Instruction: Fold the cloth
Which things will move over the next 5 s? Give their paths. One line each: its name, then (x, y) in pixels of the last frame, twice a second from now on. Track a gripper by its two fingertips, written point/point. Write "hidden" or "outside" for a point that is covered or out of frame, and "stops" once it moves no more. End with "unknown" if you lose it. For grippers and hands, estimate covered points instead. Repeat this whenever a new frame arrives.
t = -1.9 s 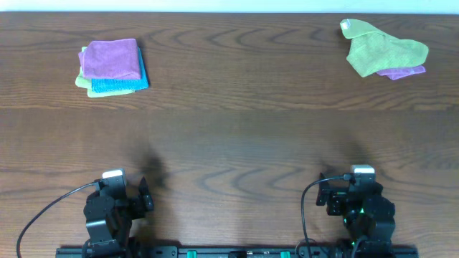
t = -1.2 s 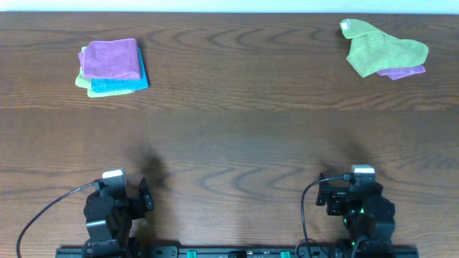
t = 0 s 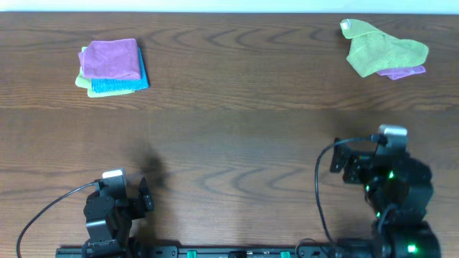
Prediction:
green cloth: (382, 49) (382, 49) (382, 49) (382, 49) (382, 49) (382, 49) (382, 49) (381, 49) (375, 52) (349, 63) (286, 90)
robot's right gripper: (337, 136)/(378, 140) (346, 90)/(386, 102) (391, 64)/(430, 88) (391, 59)/(425, 78) (395, 41)/(428, 59) (384, 31)/(413, 47) (371, 47)/(395, 62) (375, 53)/(385, 60) (378, 62)/(378, 62) (371, 41)/(371, 41) (302, 75)/(302, 75)

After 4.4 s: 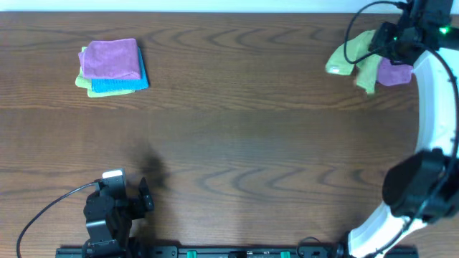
green cloth: (362, 58) (299, 84) (257, 98) (268, 83) (274, 74) (274, 74) (275, 73) (275, 73) (275, 73) (276, 74) (284, 80)
robot's right gripper: (376, 42)/(376, 42) (320, 67)/(320, 67) (270, 81)/(270, 81) (270, 79)/(270, 79) (295, 59)/(325, 54) (269, 79)/(299, 70) (263, 114)/(287, 106) (262, 108)/(282, 102) (267, 111)/(283, 106) (283, 110)/(283, 110) (297, 108)/(297, 108)

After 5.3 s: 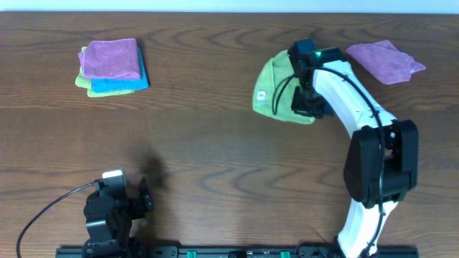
green cloth: (289, 83) (295, 92) (295, 92) (294, 92) (292, 92) (292, 92) (292, 92) (289, 92) (263, 99) (255, 101) (254, 102)
robot's left gripper: (108, 185)/(144, 180) (108, 185)/(144, 180) (108, 185)/(144, 180) (108, 185)/(144, 180) (108, 185)/(144, 180) (109, 185)/(144, 180) (108, 185)/(144, 180) (108, 185)/(144, 180) (112, 183)/(147, 179) (119, 175)/(152, 169) (121, 144)/(154, 136)
robot's right gripper: (314, 116)/(316, 116) (319, 108)/(336, 112) (279, 87)/(295, 89) (265, 99)/(273, 101) (257, 99)/(259, 100) (254, 103)/(261, 104) (263, 103)/(263, 103) (247, 79)/(247, 79) (191, 116)/(204, 111) (217, 96)/(234, 96) (255, 103)/(273, 104)

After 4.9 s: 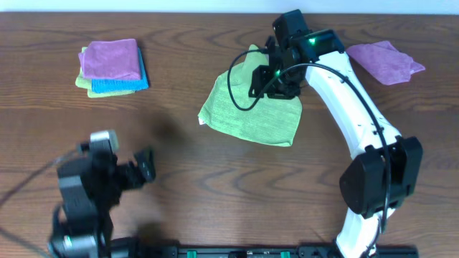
green cloth: (254, 102) (254, 102) (254, 102) (254, 102) (254, 102) (254, 102) (254, 101) (254, 101) (253, 103) (251, 108) (246, 92)
robot's left gripper: (117, 153)/(151, 147) (148, 120)/(172, 106) (183, 111)/(207, 99) (189, 113)/(211, 99) (199, 110)/(220, 97) (207, 111)/(228, 99) (210, 110)/(219, 105) (212, 108)/(213, 107) (213, 109)/(213, 109) (205, 110)/(205, 110) (206, 77)/(206, 77)
robot's right gripper: (250, 96)/(268, 97) (280, 106)/(295, 107) (290, 138)/(305, 143) (282, 142)/(299, 152) (281, 141)/(299, 153) (280, 139)/(298, 153) (270, 134)/(288, 148) (272, 133)/(279, 139) (277, 142)/(277, 142) (290, 142)/(290, 142) (285, 99)/(285, 99)

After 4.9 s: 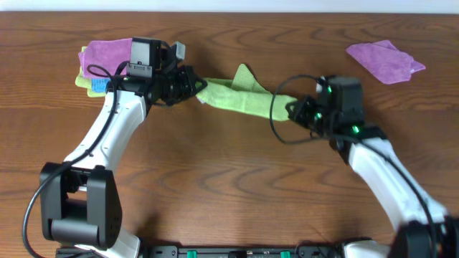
green cloth: (245, 95) (251, 70) (252, 37) (251, 34) (254, 48) (258, 90) (265, 106) (262, 93) (256, 79) (250, 78) (248, 78)
robot's left gripper: (205, 83)/(206, 83) (207, 49)/(208, 49) (204, 14)/(204, 14) (196, 12)/(196, 12) (206, 24)/(207, 24) (216, 65)/(217, 65) (227, 92)/(227, 92) (226, 72)/(226, 72) (212, 48)/(212, 48) (206, 49)/(217, 46) (180, 52)/(203, 40)
robot's right gripper: (287, 105)/(287, 105) (284, 48)/(284, 48) (296, 24)/(296, 24) (300, 16)/(300, 16) (294, 45)/(294, 45) (296, 83)/(296, 83) (300, 93)/(300, 93) (291, 74)/(291, 74) (291, 51)/(291, 51) (277, 49)/(292, 53) (277, 50)/(300, 59)

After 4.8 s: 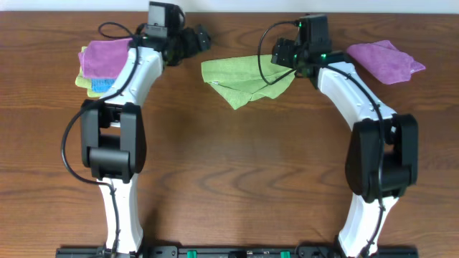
green cloth: (248, 78) (248, 78) (248, 78) (248, 78) (249, 79) (253, 82) (261, 91) (273, 104) stops
robot's left gripper: (186, 49)/(210, 39) (199, 56)/(224, 45) (214, 65)/(241, 58) (215, 80)/(241, 72) (217, 83)/(242, 75) (220, 87)/(237, 81) (220, 86)/(236, 81) (213, 89)/(233, 81) (203, 75)/(225, 66) (191, 64)/(214, 53) (173, 62)/(194, 49)
robot's right gripper: (274, 49)/(295, 55) (277, 70)/(297, 81) (270, 84)/(286, 93) (270, 81)/(284, 90) (273, 92)/(273, 92) (275, 99)/(275, 99) (293, 115)/(293, 115) (299, 119)/(317, 124) (268, 104)/(284, 106) (245, 117)/(258, 118) (238, 121)/(238, 121)

